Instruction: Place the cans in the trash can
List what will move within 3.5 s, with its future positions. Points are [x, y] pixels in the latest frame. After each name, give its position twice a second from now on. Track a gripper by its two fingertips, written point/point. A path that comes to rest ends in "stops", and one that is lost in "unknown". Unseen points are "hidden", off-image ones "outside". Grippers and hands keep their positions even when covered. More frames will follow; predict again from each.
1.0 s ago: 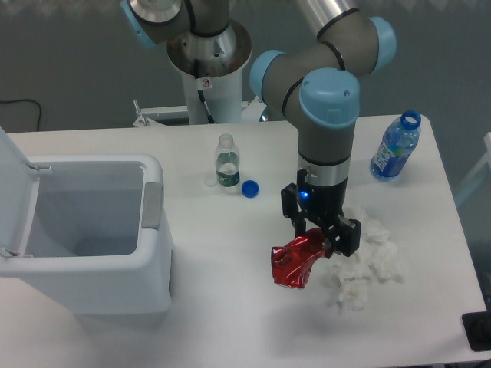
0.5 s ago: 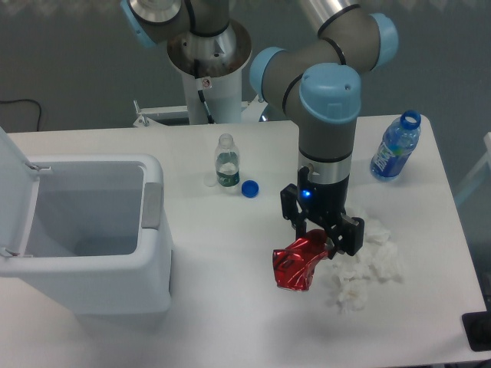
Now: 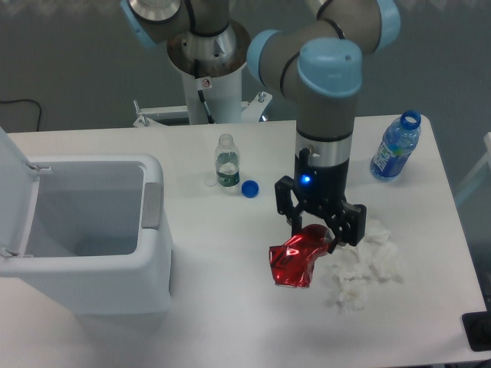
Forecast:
crushed red can: [298, 256] [252, 244] [159, 220] [100, 200] [84, 191] [86, 194] [128, 259] [116, 251]
gripper: [331, 253]/[297, 238] [284, 241]/[244, 228] [197, 221]/[158, 205] [135, 203]/[101, 182] [124, 196]/[91, 174] [125, 198]/[93, 177] [131, 198]/[89, 170] [181, 197]/[132, 173]

